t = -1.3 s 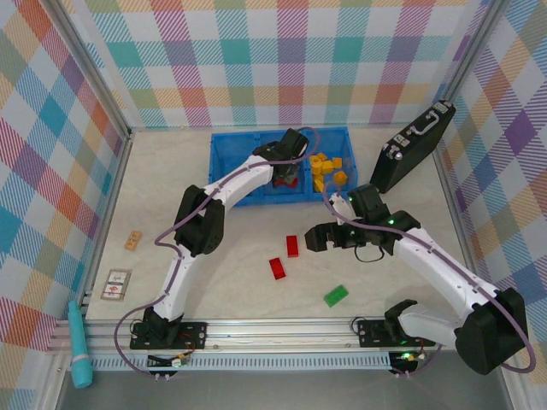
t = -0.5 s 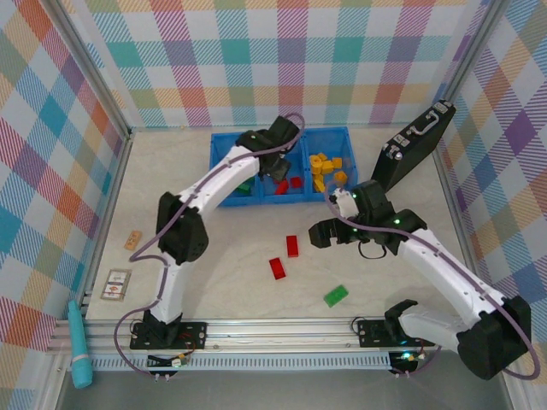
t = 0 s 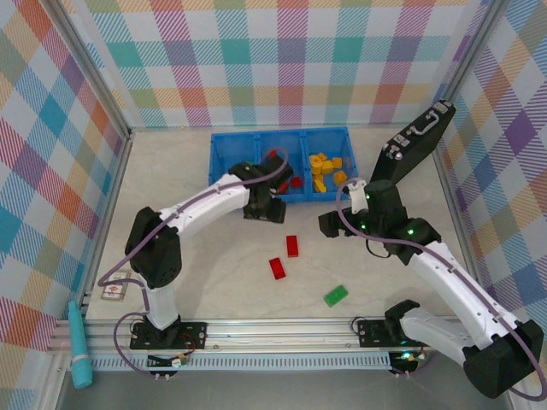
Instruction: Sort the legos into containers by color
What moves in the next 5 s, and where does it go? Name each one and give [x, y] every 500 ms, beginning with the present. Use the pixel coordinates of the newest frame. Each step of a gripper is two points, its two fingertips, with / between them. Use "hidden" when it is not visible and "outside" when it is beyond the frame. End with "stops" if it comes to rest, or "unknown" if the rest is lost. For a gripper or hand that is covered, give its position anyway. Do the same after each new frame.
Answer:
red rectangular lego brick: [292, 246] [292, 246] [292, 246] [292, 246] [289, 231] [281, 185] [279, 174] [273, 183] stops
robot's left gripper: [258, 215]/[276, 218] [272, 229]/[289, 228] [279, 236]/[297, 235] [284, 244]/[298, 243] [285, 239]/[293, 239] [282, 165]/[290, 164] [274, 165]/[286, 165] [274, 159]/[291, 159] [259, 133]/[279, 134] [247, 145]/[267, 147] [234, 143]/[254, 144]
robot's right gripper: [323, 218]/[351, 209] [326, 216]/[355, 208] [327, 216]/[356, 208] [327, 216]/[355, 208] [330, 216]/[359, 209] [348, 209]/[379, 213] [343, 202]/[370, 213] [339, 209]/[362, 224] [338, 216]/[357, 232] [340, 220]/[355, 232] [344, 226]/[355, 233]

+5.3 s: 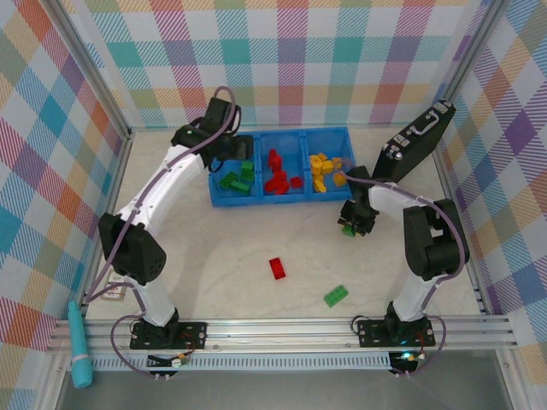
red rectangular lego brick: [277, 268] [277, 268] [277, 268] [277, 268] [277, 268] [277, 268] [277, 268] [277, 268] [280, 270] [282, 256] hidden
small green lego brick: [349, 229] hidden hidden hidden hidden hidden [242, 173] [242, 173] [242, 173] [242, 173] hidden
robot's left gripper: [225, 146]/[245, 147] [177, 150]/[199, 148] [155, 162]/[180, 159] [169, 193]/[192, 189] [201, 222]/[223, 219] [243, 248]/[265, 245] [261, 267]/[284, 263] [270, 271]/[288, 267] [277, 274]/[286, 272] [276, 267]/[285, 266] [278, 186]/[287, 186]
robot's right gripper: [343, 226]/[354, 231] [318, 176]/[328, 178] [256, 149]/[264, 147] [237, 161]/[243, 157] [234, 171]/[244, 163] [238, 164]/[251, 153] [288, 130]/[308, 121] [322, 167]/[344, 166] [334, 212]/[355, 215] [341, 236]/[362, 243] [343, 259]/[361, 270]

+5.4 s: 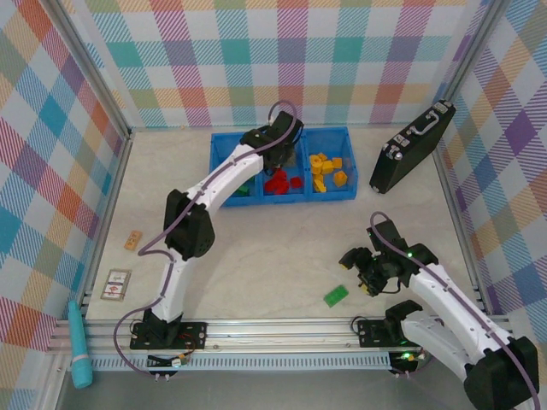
long green lego brick: [336, 296] [336, 296] [336, 296] [336, 296] [336, 297] [334, 289] [323, 234] [283, 159] [243, 139] [228, 152] [226, 163]
robot's left gripper: [275, 156]/[284, 156] [270, 157]/[278, 157] [271, 155]/[289, 156] [264, 122]/[286, 122] [220, 108]/[254, 111] [184, 131]/[222, 136] [148, 161]/[187, 162] [141, 162]/[181, 163] [144, 161]/[184, 162] [147, 161]/[186, 162] [149, 161]/[187, 162]
robot's right gripper: [343, 267]/[359, 284] [333, 280]/[354, 298] [329, 280]/[349, 299] [327, 284]/[345, 301] [331, 291]/[343, 301] [334, 292]/[343, 298] [323, 229]/[333, 232] [277, 143]/[286, 139] [239, 140]/[246, 134] [228, 159]/[234, 152] [227, 165]/[236, 153]

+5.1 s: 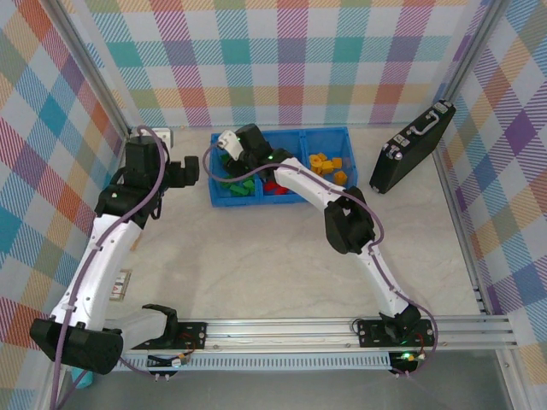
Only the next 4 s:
robot's left gripper: [151, 161]/[188, 161] [154, 173]/[187, 168] [156, 196]/[187, 190] [161, 197]/[191, 191] [172, 206]/[200, 202] [173, 202]/[201, 199] stops
robot's right gripper: [226, 164]/[236, 152] [248, 152]/[270, 127] [339, 167]/[373, 161] [368, 199]/[401, 204] [372, 197]/[404, 202] [355, 198]/[384, 195] stops

